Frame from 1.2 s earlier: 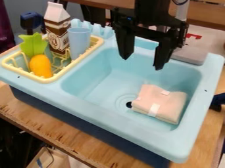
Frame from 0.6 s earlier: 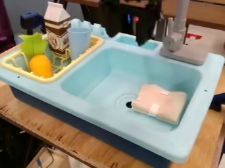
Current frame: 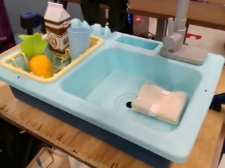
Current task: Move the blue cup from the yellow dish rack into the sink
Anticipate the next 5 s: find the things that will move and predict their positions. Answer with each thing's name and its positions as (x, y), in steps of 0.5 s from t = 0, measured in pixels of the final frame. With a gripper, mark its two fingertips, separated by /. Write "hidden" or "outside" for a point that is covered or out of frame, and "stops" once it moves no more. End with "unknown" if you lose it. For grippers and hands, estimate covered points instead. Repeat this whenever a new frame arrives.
light blue plastic cup: (79, 44) (79, 44) (79, 44) (79, 44) (79, 44) (79, 43) (86, 37) (112, 29) (124, 43) (119, 62) (118, 67)
black robot gripper: (92, 25)/(115, 33) (92, 31)/(112, 37) (89, 30)/(109, 35) (86, 32)/(105, 36) (83, 38)/(99, 42) (82, 41)/(91, 47) (91, 35)/(95, 38) (117, 29)/(121, 32) (129, 45)/(132, 48) (124, 64)/(127, 67) (120, 69)/(125, 73)

